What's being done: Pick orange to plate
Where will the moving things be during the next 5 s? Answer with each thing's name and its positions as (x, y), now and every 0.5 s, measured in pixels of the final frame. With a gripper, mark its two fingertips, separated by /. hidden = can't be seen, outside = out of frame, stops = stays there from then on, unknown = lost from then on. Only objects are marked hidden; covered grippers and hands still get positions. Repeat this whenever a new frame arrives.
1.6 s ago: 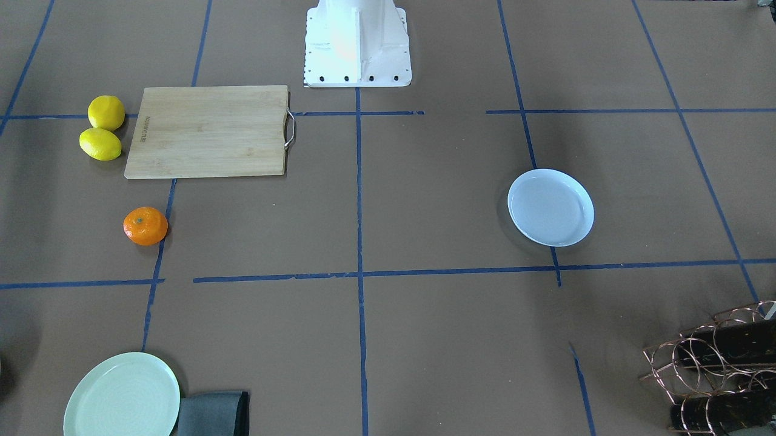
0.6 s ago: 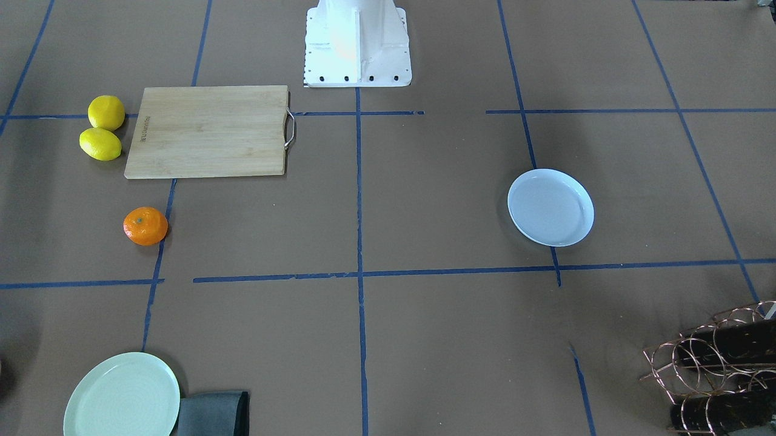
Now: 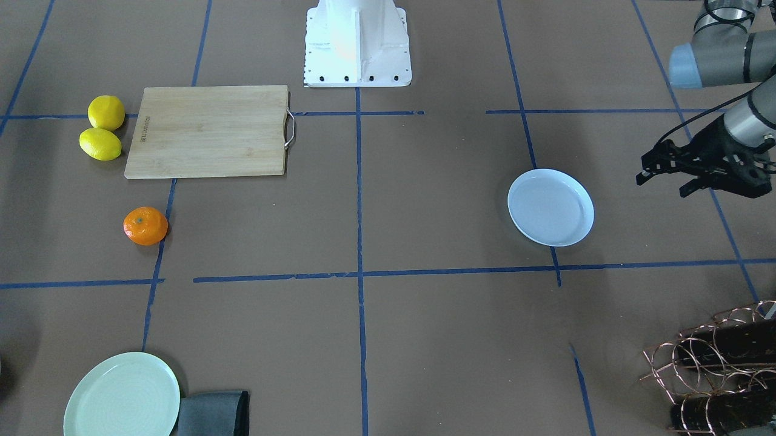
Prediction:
pale blue plate: (550, 207) (550, 207) (550, 207) (548, 207) (515, 203) (421, 196) (371, 193) (358, 194) stops
robot's left gripper: (678, 195)/(638, 183) (628, 202)/(593, 197) (608, 211)/(575, 206) (599, 215)/(578, 211) (570, 213)/(568, 213) (464, 201)/(462, 200) (406, 196)/(405, 196) (397, 197)/(396, 197) (394, 196)/(386, 194) (405, 198)/(375, 189) (407, 200)/(377, 192)
robot's right gripper: outside outside outside outside outside outside outside outside outside (88, 205)/(43, 218) (158, 217)/(114, 225)

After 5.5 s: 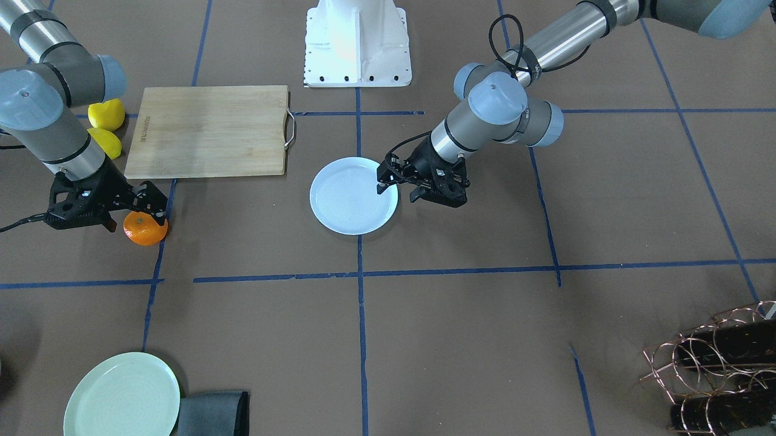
orange: (145, 225) (151, 225) (156, 224) (162, 224) (221, 212) (288, 198) (352, 185) (352, 190) stops
robot's left gripper: (407, 201)/(377, 192) (407, 200)/(377, 192) (408, 201)/(378, 192) (406, 197)/(375, 187) (443, 172)/(412, 158) (473, 171)/(442, 158) (474, 172)/(444, 159) (474, 172)/(444, 160) (473, 173)/(442, 160) (474, 173)/(443, 160) (523, 180)/(492, 167)
robot's right gripper: (163, 223)/(118, 229) (165, 224)/(120, 229) (171, 223)/(127, 229) (180, 223)/(146, 228) (273, 206)/(241, 211) (355, 180)/(324, 184) (371, 187)/(340, 190) (369, 197)/(338, 199) (371, 195)/(334, 196) (365, 179)/(323, 183) (258, 166)/(213, 173)

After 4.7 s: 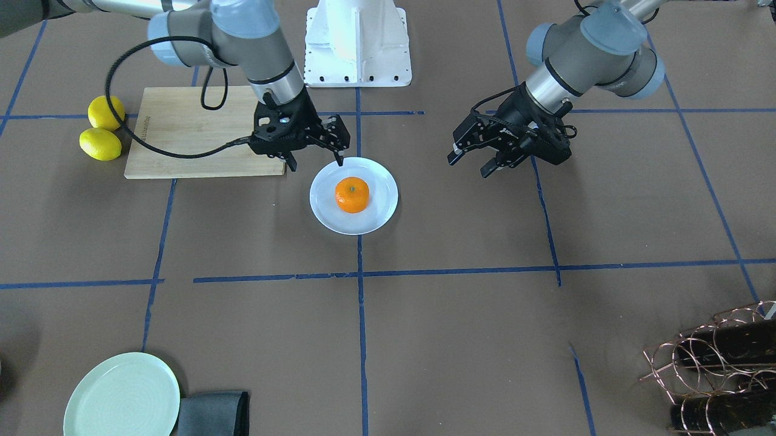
robot's left gripper: (480, 175)/(449, 162) (564, 182)/(531, 167) (695, 192)/(656, 174) outside/(771, 161) outside outside outside outside outside outside outside
robot's right gripper: (340, 167)/(298, 171) (194, 173)/(146, 181) (22, 177)/outside outside outside outside outside outside outside outside outside

